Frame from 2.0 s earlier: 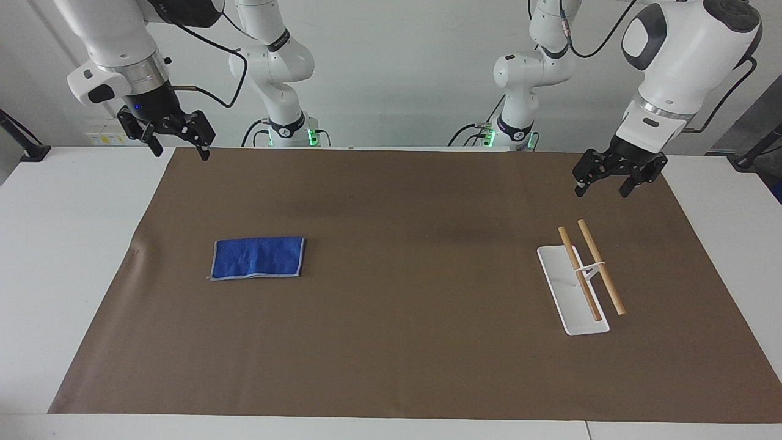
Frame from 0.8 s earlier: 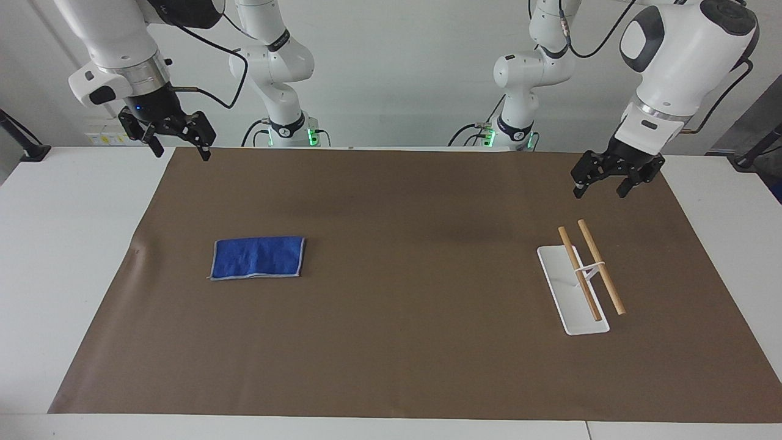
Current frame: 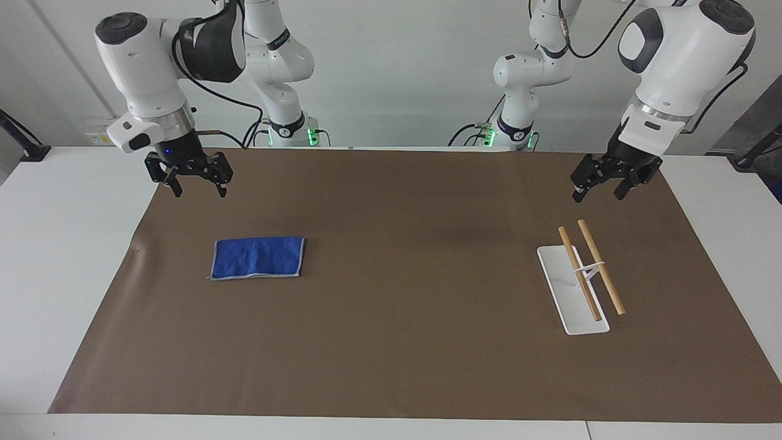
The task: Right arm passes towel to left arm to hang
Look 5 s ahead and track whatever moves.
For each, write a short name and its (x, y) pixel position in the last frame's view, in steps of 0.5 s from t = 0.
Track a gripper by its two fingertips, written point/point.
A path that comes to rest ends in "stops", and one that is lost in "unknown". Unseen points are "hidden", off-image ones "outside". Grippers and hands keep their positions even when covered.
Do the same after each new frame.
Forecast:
blue towel: (258, 258) (258, 258) (258, 258) (258, 258) (259, 259) (261, 260) (264, 260) (291, 246) (349, 235) (405, 233) (437, 231)
robot's left gripper: (578, 199)/(616, 197) (577, 201)/(614, 198) (576, 211)/(607, 204) (576, 214)/(603, 203) (576, 214)/(603, 203) (580, 217)/(605, 205) (578, 218)/(599, 203) (569, 211)/(590, 195) (545, 214)/(552, 196) (508, 217)/(499, 197) (471, 219)/(460, 199)
robot's right gripper: (180, 194)/(222, 194) (209, 237)/(246, 234) (223, 256)/(257, 251) (229, 258)/(262, 253) (235, 261)/(258, 258) (246, 261)/(249, 261) (248, 256)/(251, 255) (276, 236)/(279, 236) (336, 224)/(337, 224) (390, 223)/(391, 224) (425, 218)/(425, 220)

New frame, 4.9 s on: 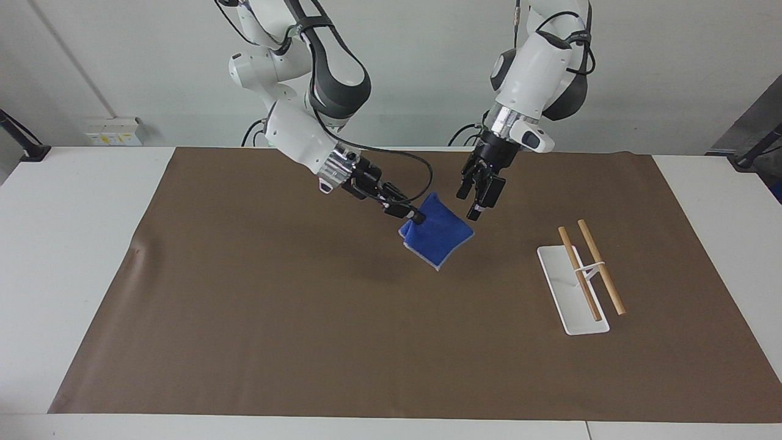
blue towel: (436, 231) (441, 230) (443, 231) (444, 232) (447, 232) (483, 248) (561, 269) (599, 274) (616, 276) (607, 280) (600, 282)
robot's left gripper: (473, 217)/(463, 198) (469, 233)/(457, 214) (462, 236)/(460, 227) (461, 234)/(461, 234) (468, 237)/(468, 236) (508, 250)/(508, 250) (579, 264)/(579, 264) (635, 266)/(634, 265) (649, 265)/(649, 265) (646, 263)/(646, 263) (634, 262)/(634, 261)
robot's right gripper: (420, 220)/(421, 221) (428, 217)/(428, 219) (428, 217)/(428, 218) (428, 217)/(428, 218) (419, 218)/(423, 224) (353, 245)/(381, 244) (272, 248)/(309, 250) (227, 203)/(265, 209) (196, 160)/(235, 167) (166, 143)/(208, 149) (172, 147)/(214, 153)

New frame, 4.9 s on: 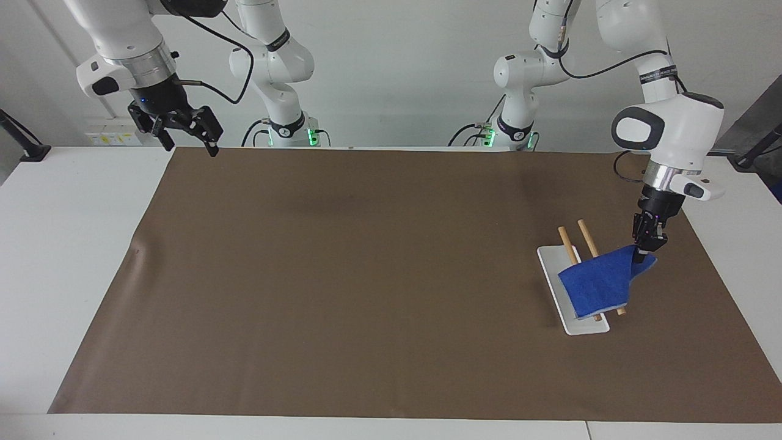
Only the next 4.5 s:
robot's left gripper: (635, 262)/(635, 261) (620, 263)/(620, 262) (607, 261)/(607, 260) (619, 266)/(613, 251) (637, 264)/(636, 245) (637, 231)/(656, 210) (626, 171)/(664, 163) (620, 162)/(661, 156) (630, 171)/(672, 165) (628, 172)/(672, 168)

